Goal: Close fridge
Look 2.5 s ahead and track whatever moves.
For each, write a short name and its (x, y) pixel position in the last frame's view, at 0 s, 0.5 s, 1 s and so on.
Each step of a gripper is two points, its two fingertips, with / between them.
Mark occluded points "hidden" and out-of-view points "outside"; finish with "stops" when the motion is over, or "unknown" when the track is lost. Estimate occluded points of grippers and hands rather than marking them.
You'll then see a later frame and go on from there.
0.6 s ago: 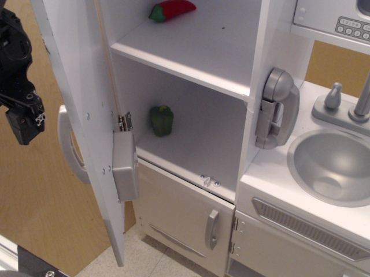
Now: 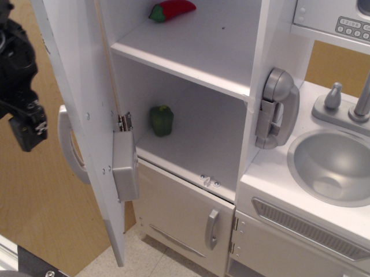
white fridge door: (90, 98) (109, 100) (128, 101) (155, 93) (176, 84) (182, 72)
black robot gripper: (0, 125)/(27, 151) (29, 103)/(61, 126) (59, 81)/(95, 101) (86, 68)/(123, 84) (109, 54)/(146, 67) (112, 47)/(149, 59)

